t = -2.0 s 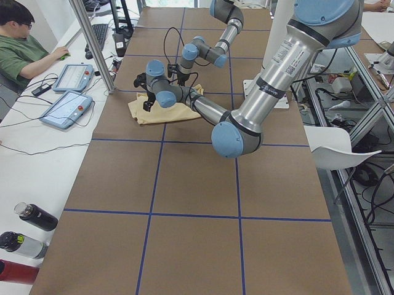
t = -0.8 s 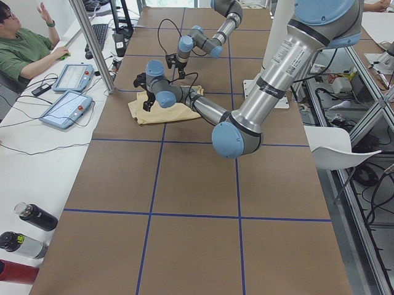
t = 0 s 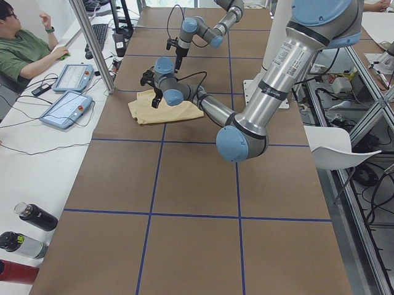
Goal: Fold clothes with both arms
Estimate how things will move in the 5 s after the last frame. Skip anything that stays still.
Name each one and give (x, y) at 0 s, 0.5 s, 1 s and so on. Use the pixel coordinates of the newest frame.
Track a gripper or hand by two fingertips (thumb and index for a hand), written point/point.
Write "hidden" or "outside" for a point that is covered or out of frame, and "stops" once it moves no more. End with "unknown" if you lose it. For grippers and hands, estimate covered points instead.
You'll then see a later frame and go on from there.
hand on the left: (42, 20)/(40, 15) (38, 18)/(39, 12) (37, 17)/(38, 11) (39, 19)/(39, 13) (42, 21)/(40, 15) (42, 20)/(41, 14) (42, 18)/(41, 10) (42, 18)/(40, 10) (40, 22)/(40, 16) (39, 25)/(40, 21) (49, 40)/(53, 39)
robot's left gripper: (156, 108)/(164, 96) (183, 110)/(186, 97) (194, 115)/(194, 104) (197, 116)/(197, 109) (199, 118)/(199, 111) (201, 117)/(201, 110) (202, 114)/(201, 113) stops
robot's right gripper: (176, 73)/(177, 65) (175, 74)/(178, 68) (176, 75)/(179, 69) (176, 75)/(179, 69) (177, 75)/(180, 69) (178, 76)/(180, 70) (179, 77)/(181, 71) (179, 82)/(182, 76) (180, 88)/(183, 83) (182, 90)/(185, 86) (183, 89)/(184, 87)

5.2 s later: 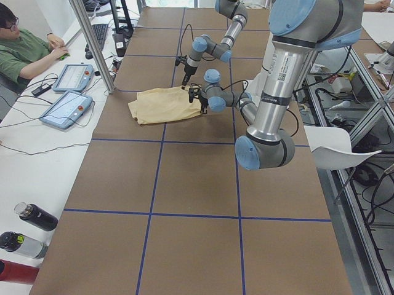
pale yellow shirt: (167, 105) (167, 105) (167, 105) (167, 105) (167, 105) (170, 103) (177, 99) (183, 94) (187, 93) (190, 92) (192, 91)
hand on the left: (54, 47)/(59, 47) (54, 47)/(60, 48) (54, 48)/(60, 48) (54, 48)/(60, 49) (54, 48)/(60, 49) (52, 50)/(58, 51) (47, 54)/(52, 58) (42, 58)/(47, 63) stops
robot's left gripper: (202, 113)/(202, 112) (202, 113)/(202, 112) (202, 112)/(202, 112) (202, 112)/(202, 112) (202, 112)/(202, 111) (202, 111)/(202, 111) (203, 107)/(203, 106) (215, 100)/(215, 100) (231, 95)/(231, 95) (229, 92)/(229, 91) (210, 84)/(210, 83)
robot's right gripper: (183, 89)/(184, 87) (183, 89)/(184, 87) (182, 89)/(184, 87) (182, 88)/(183, 87) (182, 89)/(183, 87) (182, 89)/(182, 89) (184, 86)/(184, 86) (201, 74)/(202, 74) (211, 72)/(211, 72) (211, 72)/(211, 71) (201, 67)/(201, 66)

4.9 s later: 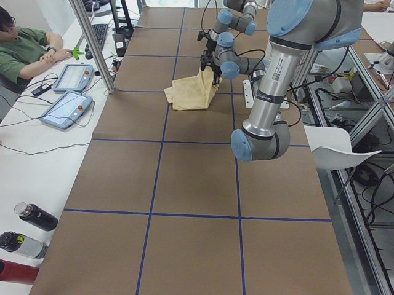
pale yellow shirt: (193, 90) (188, 92) (183, 94) stops
robot's left gripper: (214, 84)/(214, 84) (194, 86)/(194, 86) (180, 98)/(180, 97) (171, 102)/(174, 97) (159, 109)/(168, 98) (158, 110)/(167, 99) (158, 110)/(167, 100) (159, 111)/(168, 100) stops
robot's right gripper: (203, 68)/(203, 67) (190, 69)/(190, 69) (181, 75)/(181, 75) (176, 76)/(178, 73) (180, 79)/(184, 72) (191, 87)/(190, 78) (193, 90)/(189, 81) (188, 88)/(186, 83) (177, 79)/(177, 79) (164, 83)/(163, 77) (164, 84)/(162, 73)

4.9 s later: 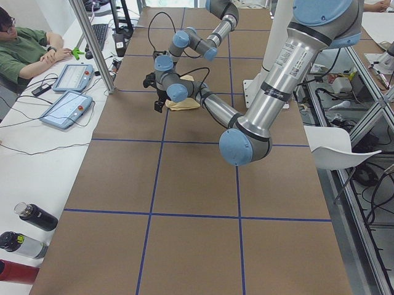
robot's left gripper: (160, 112)/(169, 101) (161, 113)/(170, 102) (160, 117)/(170, 106) (151, 139)/(164, 128) (150, 167)/(165, 154) (152, 194)/(164, 177) (168, 211)/(176, 190) (171, 212)/(179, 192) (175, 206)/(183, 186) (183, 212)/(190, 191) (181, 212)/(188, 191)
robot's right gripper: (163, 84)/(161, 74) (168, 76)/(166, 67) (169, 49)/(169, 41) (176, 26)/(175, 20) (190, 9)/(188, 3) (202, 4)/outside stops

